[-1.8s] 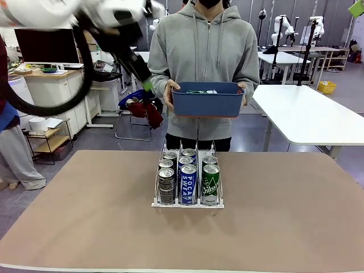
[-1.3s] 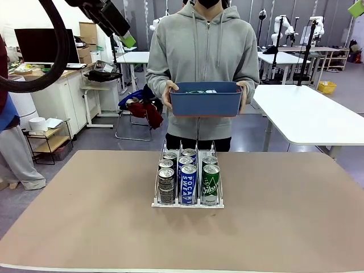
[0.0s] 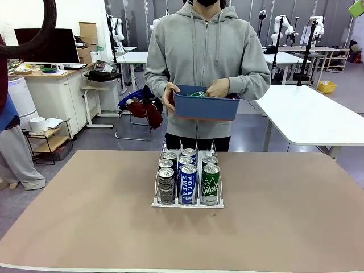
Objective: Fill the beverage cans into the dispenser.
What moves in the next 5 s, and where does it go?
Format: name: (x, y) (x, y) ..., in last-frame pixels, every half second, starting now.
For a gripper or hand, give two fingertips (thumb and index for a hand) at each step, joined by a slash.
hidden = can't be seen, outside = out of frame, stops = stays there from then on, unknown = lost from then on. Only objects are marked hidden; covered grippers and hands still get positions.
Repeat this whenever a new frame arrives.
green soda can: (204, 97) (212, 64) (254, 38) (263, 47) (267, 61) (274, 63) (278, 62) (278, 62) stops
blue plastic bin: (206, 102) (200, 96) (184, 94) (176, 96) (180, 97) (194, 97) (198, 98) stops
hand on the left: (180, 91)/(175, 110) (172, 85)/(167, 106) (158, 82)/(152, 103) (150, 84)/(144, 104) (153, 86)/(147, 106) (166, 86)/(160, 107) stops
hand on the right: (207, 93)/(207, 99) (218, 60)/(209, 71) (251, 46)/(242, 53) (253, 51)/(254, 62) (252, 60)/(261, 75) (258, 63)/(269, 77) (262, 62)/(273, 76) (261, 63)/(272, 76) stops
robot's right gripper: (359, 11)/(353, 13) (359, 11)/(353, 13) (359, 11)/(353, 13) (359, 11)/(353, 13) (359, 11)/(353, 13) (359, 11)/(353, 13) (359, 11)/(353, 13) (359, 11)/(353, 13) (350, 14)/(342, 16) (328, 20)/(317, 22) (302, 28)/(290, 29)

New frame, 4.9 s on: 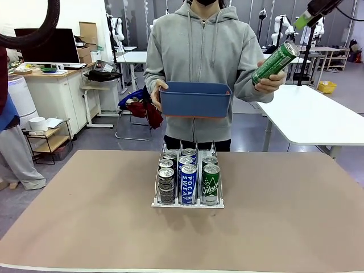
robot's right gripper: (306, 27)/(295, 28) (293, 39)/(280, 43) (293, 39)/(281, 42) (293, 39)/(281, 43) (291, 49)/(280, 53) (290, 56)/(279, 59) (287, 57)/(275, 59) (284, 58)/(273, 60) (279, 63)/(277, 63) (284, 62)/(275, 63) (284, 61)/(275, 63)

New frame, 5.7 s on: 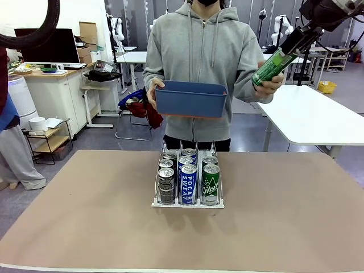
green soda can: (275, 66) (275, 67) (274, 67) (277, 71) (293, 85) (292, 129) (288, 136) (280, 150) (254, 173) (228, 183) (224, 188)
blue plastic bin: (191, 100) (182, 101) (190, 100) (197, 100) (201, 100) stops
hand on the left: (164, 86)/(158, 106) (154, 87)/(148, 109) (163, 89)/(156, 109) (170, 90)/(164, 110) (175, 89)/(168, 109) stops
hand on the right: (259, 64)/(272, 80) (276, 78)/(296, 92) (249, 82)/(259, 102) (227, 86)/(230, 110) (230, 89)/(234, 108) stops
robot's right gripper: (284, 62)/(275, 63) (283, 62)/(275, 64) (283, 62)/(275, 64) (283, 63)/(275, 65) (302, 81)/(293, 83) (301, 119)/(292, 126) (297, 126)/(289, 135) (291, 144)/(283, 153) (266, 169)/(256, 183) (234, 174)/(224, 188) (232, 179)/(223, 193)

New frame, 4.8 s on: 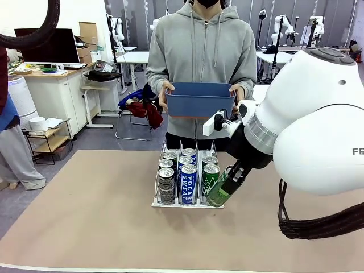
green soda can: (223, 187) (223, 190) (219, 187) (216, 183) (213, 179) (214, 179) (214, 181) (214, 183) (212, 185) stops
green soda can: (210, 185) (210, 185) (210, 185) (209, 181) (208, 175) stops
green soda can: (209, 175) (209, 175) (209, 175) (209, 171) (209, 167) (209, 165) (209, 165) (209, 165) hidden hidden hidden
robot's right gripper: (232, 180)/(223, 193) (231, 184)/(222, 197) (226, 181)/(217, 193) (226, 178)/(216, 189) (220, 172)/(211, 182) (220, 175)/(211, 185) (220, 174)/(212, 184) (220, 175)/(211, 186) (219, 178)/(209, 188) (222, 177)/(208, 192) (219, 162)/(203, 176)

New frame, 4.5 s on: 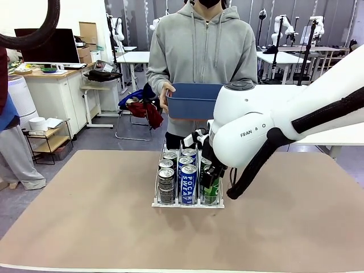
robot's right gripper: (222, 177)/(208, 192) (219, 162)/(203, 176) (224, 151)/(206, 163) (226, 150)/(209, 161) (226, 150)/(208, 162) (226, 150)/(208, 161) (230, 115)/(214, 122) (248, 61)/(234, 61) (271, 14)/(258, 8) (269, 15)/(255, 9) (268, 15)/(255, 9)

